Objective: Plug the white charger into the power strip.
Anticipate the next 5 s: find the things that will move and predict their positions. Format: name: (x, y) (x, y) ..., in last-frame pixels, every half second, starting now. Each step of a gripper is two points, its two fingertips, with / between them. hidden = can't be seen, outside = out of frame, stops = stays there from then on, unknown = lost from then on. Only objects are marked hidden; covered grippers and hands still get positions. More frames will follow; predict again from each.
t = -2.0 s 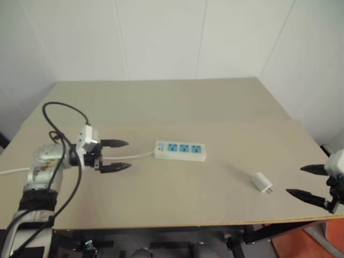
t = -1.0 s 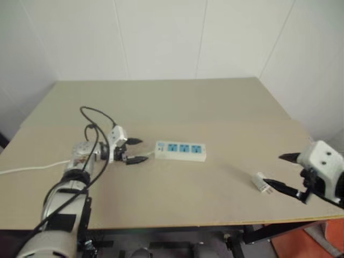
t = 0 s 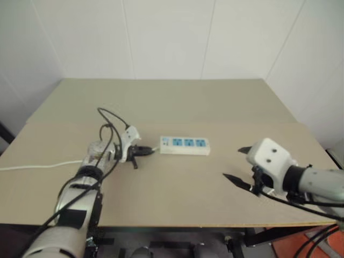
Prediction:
white power strip with blue sockets: (185, 146) (184, 158) (180, 162) (180, 162) (180, 162) (180, 162) (180, 162) (181, 164) (188, 177) (192, 179) (192, 179)
left gripper: (153, 148)/(155, 152) (154, 171)/(156, 174) (145, 166)/(155, 182) (148, 130)/(160, 145) (151, 146)/(162, 163) (157, 157)/(166, 175) (159, 159)/(167, 177) (160, 161)/(167, 178) (165, 169)/(169, 188) (169, 170)/(173, 190) (169, 170)/(173, 191)
right gripper: (238, 150)/(223, 174) (232, 153)/(218, 174) (229, 156)/(216, 177) (233, 156)/(220, 176) (234, 157)/(219, 177) (234, 156)/(219, 176) (233, 158)/(218, 178) (236, 156)/(221, 176) (274, 151)/(258, 166) (253, 175)/(251, 180) (252, 176)/(250, 182)

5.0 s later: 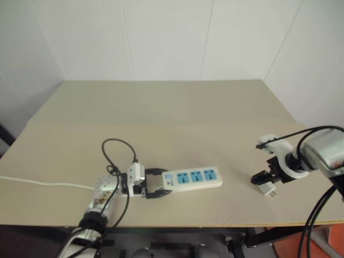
white charger: (266, 186) (267, 186) (269, 186) (238, 141) (186, 149) (177, 163) (179, 165) (178, 168) (178, 169) stops
right gripper: (252, 176)/(250, 182) (255, 176)/(252, 182) (258, 175)/(255, 183) (231, 132)/(224, 140) (182, 139)/(179, 145) (174, 154)/(171, 161) (175, 156)/(172, 163) (174, 159)/(172, 167) (173, 160)/(171, 169) (174, 162)/(171, 171) (174, 163)/(172, 173)

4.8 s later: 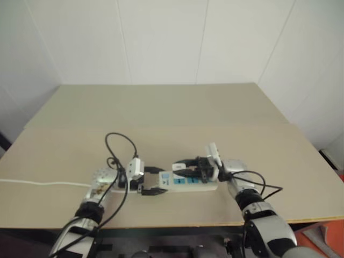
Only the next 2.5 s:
left gripper: (166, 170)/(168, 190) (164, 172)/(167, 191) (164, 173)/(167, 193) (166, 172)/(168, 193) (161, 163)/(162, 187) (146, 156)/(144, 183)
right gripper: (175, 162)/(173, 172) (174, 164)/(171, 174) (174, 165)/(172, 179) (175, 166)/(174, 184) (190, 162)/(191, 183) (222, 152)/(224, 175)

